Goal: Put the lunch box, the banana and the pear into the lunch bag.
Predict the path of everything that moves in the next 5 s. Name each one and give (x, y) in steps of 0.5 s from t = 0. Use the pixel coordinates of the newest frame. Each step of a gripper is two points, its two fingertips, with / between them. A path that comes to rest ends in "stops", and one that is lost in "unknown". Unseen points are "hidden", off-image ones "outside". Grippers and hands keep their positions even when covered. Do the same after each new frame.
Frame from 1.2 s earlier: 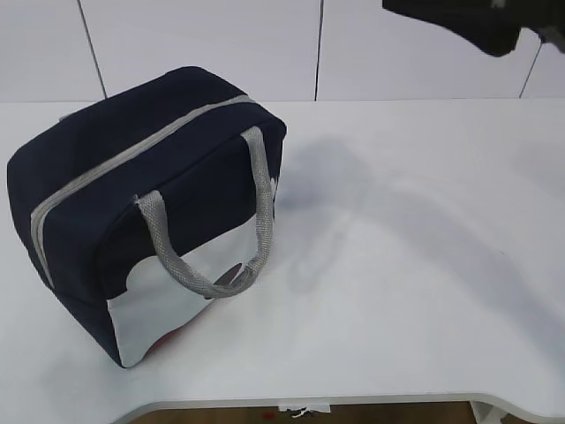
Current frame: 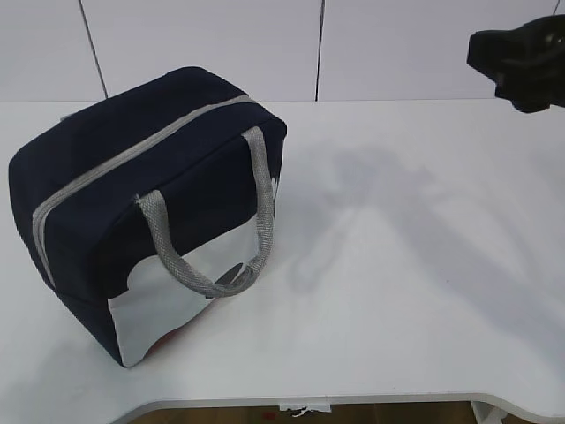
robot's right gripper: (468, 51)/(514, 40) (468, 51)/(514, 40) (450, 67)/(495, 55) (473, 86)/(519, 75) (534, 117)/outside outside outside stops

